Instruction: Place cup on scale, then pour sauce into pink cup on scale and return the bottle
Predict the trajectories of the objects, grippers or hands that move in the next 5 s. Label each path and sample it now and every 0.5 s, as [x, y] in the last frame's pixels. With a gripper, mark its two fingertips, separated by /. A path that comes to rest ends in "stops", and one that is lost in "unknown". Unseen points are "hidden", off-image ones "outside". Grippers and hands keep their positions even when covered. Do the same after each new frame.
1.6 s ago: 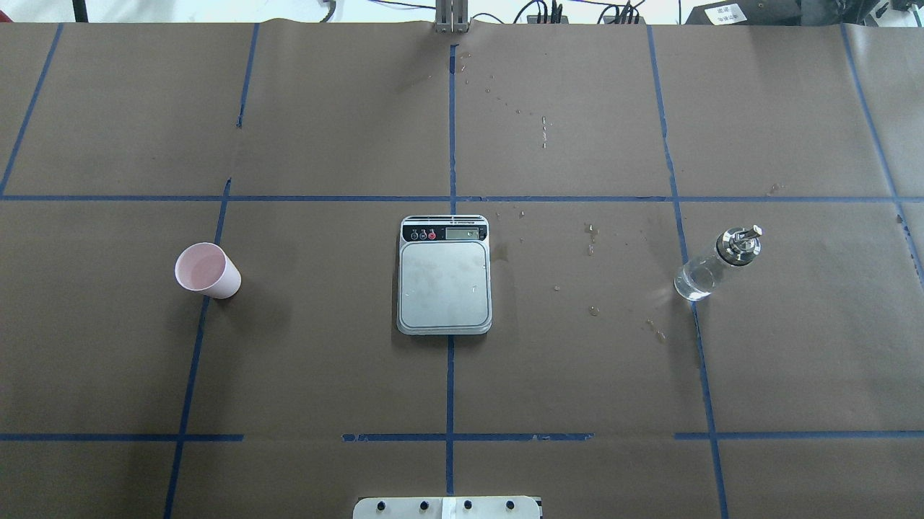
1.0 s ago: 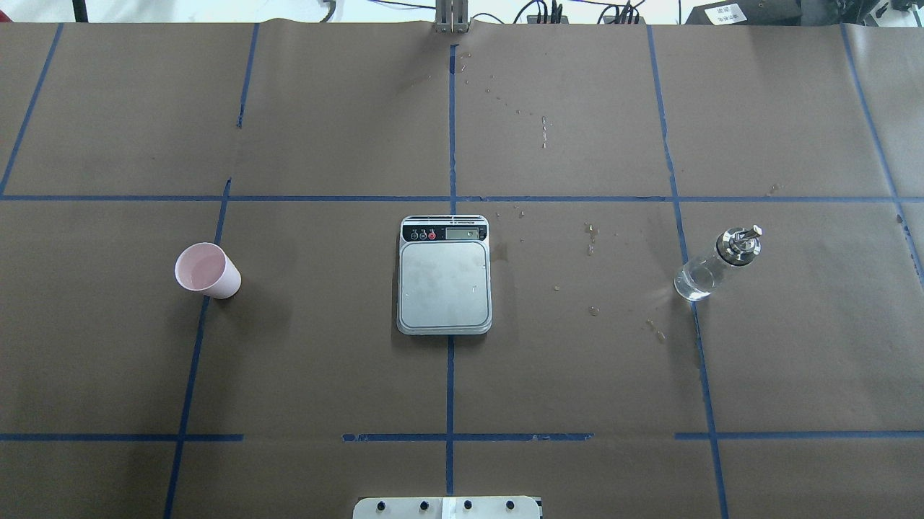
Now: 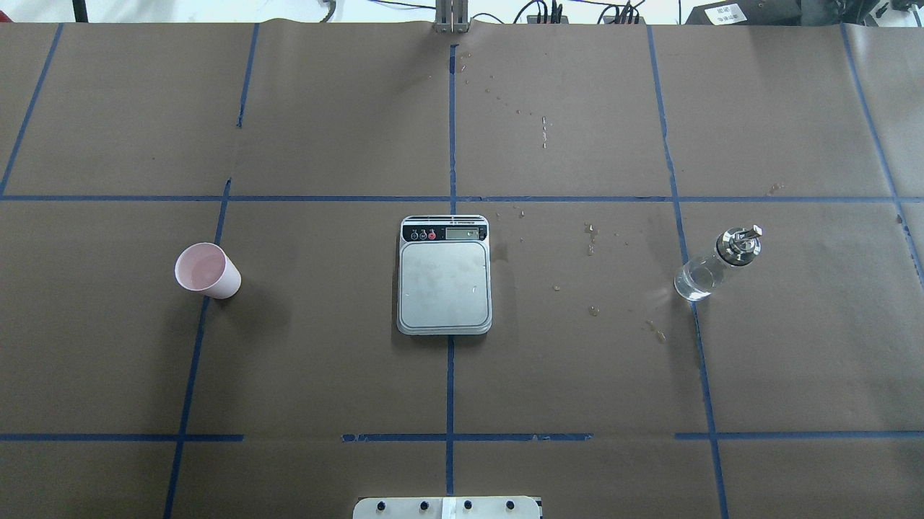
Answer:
pink cup: [208, 271] [208, 271] [208, 271] [208, 271] [208, 271] [208, 271] [208, 271] [221, 267] [289, 258] [374, 254] [439, 251]
robot's left gripper: outside outside outside [43, 166]/[85, 187] [116, 210]/[167, 219] [149, 245]/[196, 250] [171, 254]/[192, 256] [192, 252]/[194, 252] [251, 227]/[253, 227] [343, 233]/[346, 233] [412, 241]/[414, 240]

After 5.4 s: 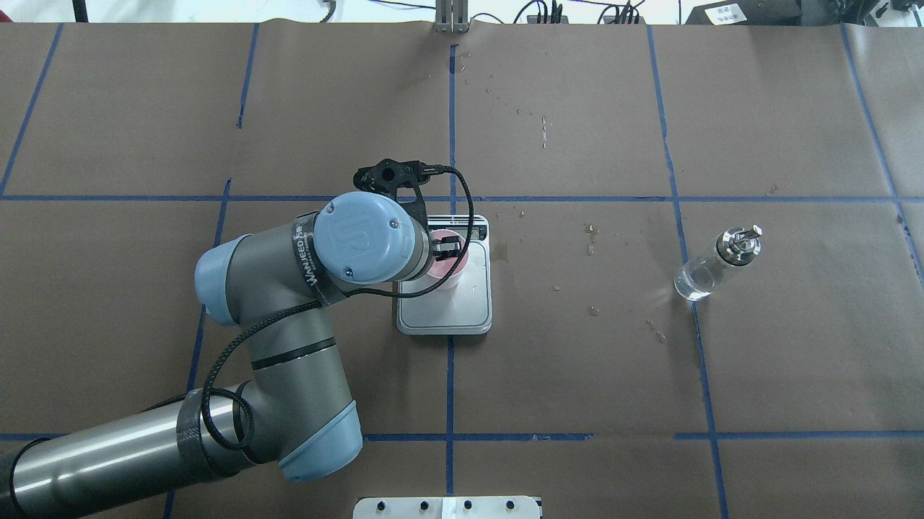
robot's left gripper: [417, 246]/[423, 245] [412, 250]/[428, 249] [353, 230]/[406, 235] [196, 155]/[263, 182] outside/[2, 105] outside outside outside outside stops
robot's right gripper: outside outside outside outside outside outside [908, 209]/outside [819, 242]/[872, 236] [763, 286]/[816, 279] [720, 321]/[775, 311] [696, 303]/[750, 294]

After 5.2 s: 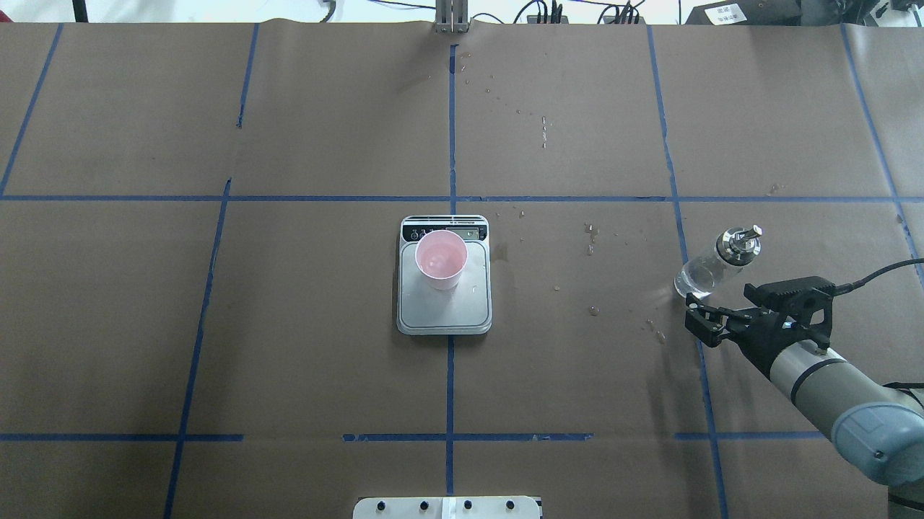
clear glass bottle with metal spout: [716, 265] [716, 265] [716, 265] [716, 265] [715, 262] [715, 256] [714, 232] [704, 211] [690, 191] [662, 182] [569, 185]
robot's right gripper: [690, 298]/[744, 289] [687, 289]/[740, 281] [688, 276]/[741, 267] [681, 264]/[735, 255] [681, 258]/[733, 250] [688, 248]/[726, 242] [683, 225]/[722, 219] [675, 194]/[718, 182] [662, 188]/[705, 171] [616, 179]/[652, 151] [554, 189]/[576, 159]

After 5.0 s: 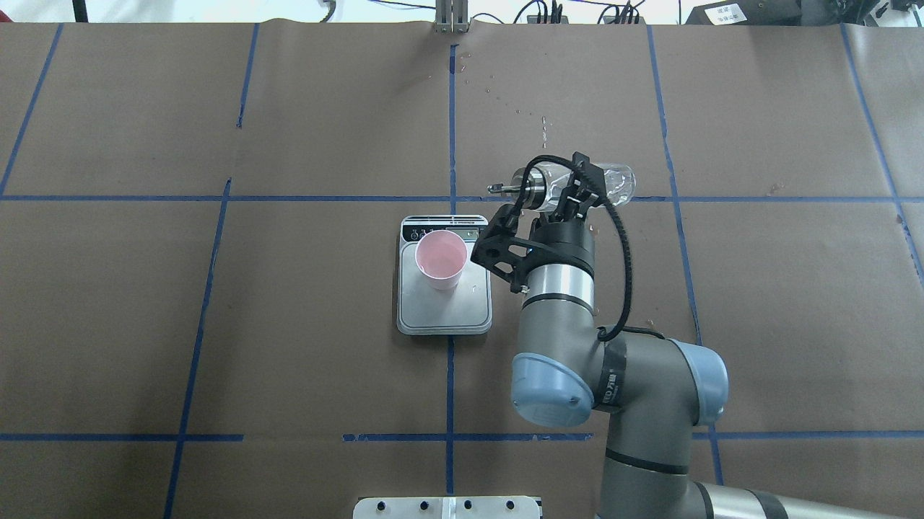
clear glass bottle with metal spout: [570, 185] [559, 190] [531, 192] [532, 184] [536, 177] stops
robot's right gripper: [556, 188]/[579, 159] [538, 198]/[546, 167] [525, 196]/[526, 169] [528, 188]/[518, 163] [535, 181]/[516, 160] stops

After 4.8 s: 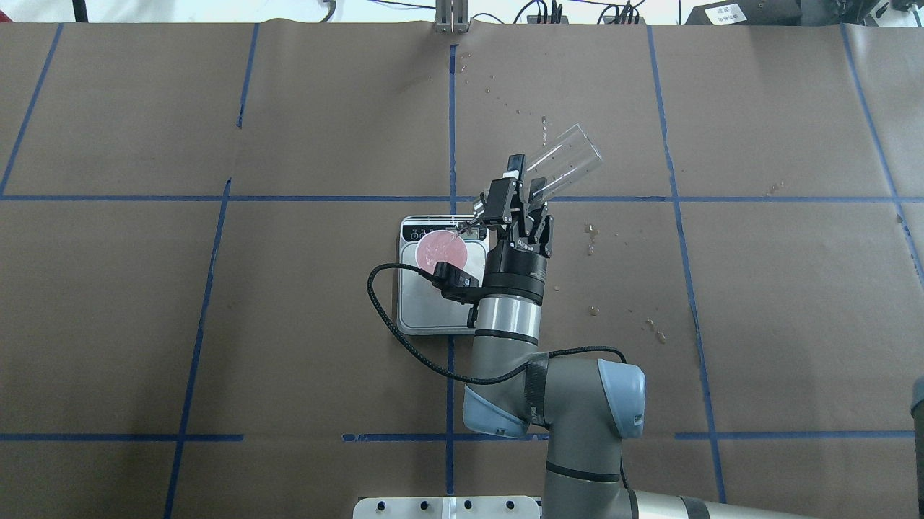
clear glass bottle with metal spout: [539, 176] [541, 177] [536, 183] [530, 190] [526, 196] [538, 203] [589, 226] [630, 243] [653, 244] [677, 246] [682, 249]
robot's right gripper: [538, 179]/[518, 158] [537, 179]/[521, 158] [534, 187]/[533, 161] [514, 193]/[534, 166] [496, 187]/[534, 164] [506, 193]/[550, 177] [559, 212]/[600, 207] [621, 231]/[661, 228] [644, 236]/[684, 233] [651, 235]/[690, 234] [664, 240]/[703, 238]

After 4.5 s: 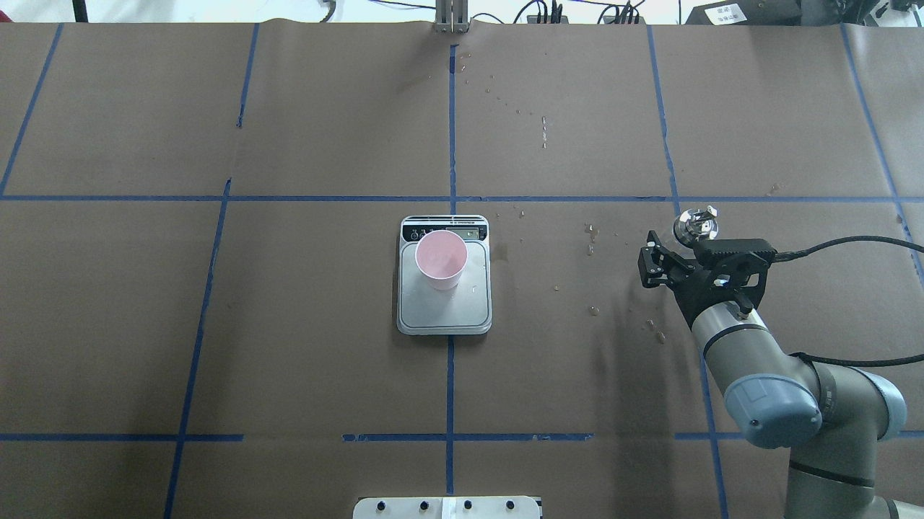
robot's right gripper: [652, 236]/[692, 235] [664, 240]/[704, 239] [665, 241]/[705, 240] [666, 242]/[707, 242] [659, 246]/[716, 244] [663, 248]/[720, 247] [663, 253]/[720, 251] [666, 265]/[722, 263] [663, 279]/[719, 276] [684, 302]/[740, 298] [752, 313]/[808, 304]

